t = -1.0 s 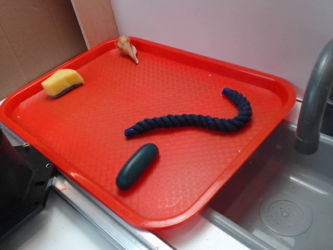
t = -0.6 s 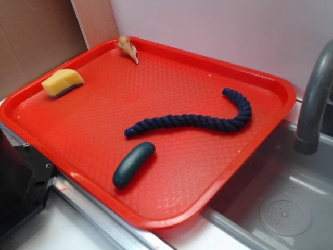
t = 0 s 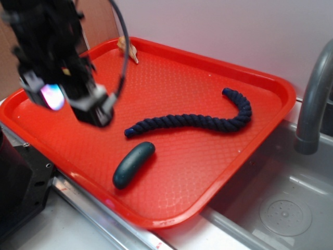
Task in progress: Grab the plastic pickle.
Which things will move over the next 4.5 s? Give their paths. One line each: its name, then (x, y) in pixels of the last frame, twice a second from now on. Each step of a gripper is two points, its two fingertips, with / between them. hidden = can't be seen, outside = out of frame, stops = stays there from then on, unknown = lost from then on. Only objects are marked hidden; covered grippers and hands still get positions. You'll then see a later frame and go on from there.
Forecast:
dark green plastic pickle: (134, 165) (133, 167) (112, 167) (92, 167) (105, 153) (124, 138) (126, 137) (124, 139) (114, 139) (83, 116)
robot's right gripper: (61, 110)/(97, 125) (101, 152)/(134, 171) (141, 150)/(173, 168) (135, 145)/(152, 156) (99, 106)/(110, 111) (101, 101)/(108, 123) (141, 110)/(127, 141) (142, 138)/(123, 168) (127, 141)/(119, 164) (84, 93)/(86, 112)

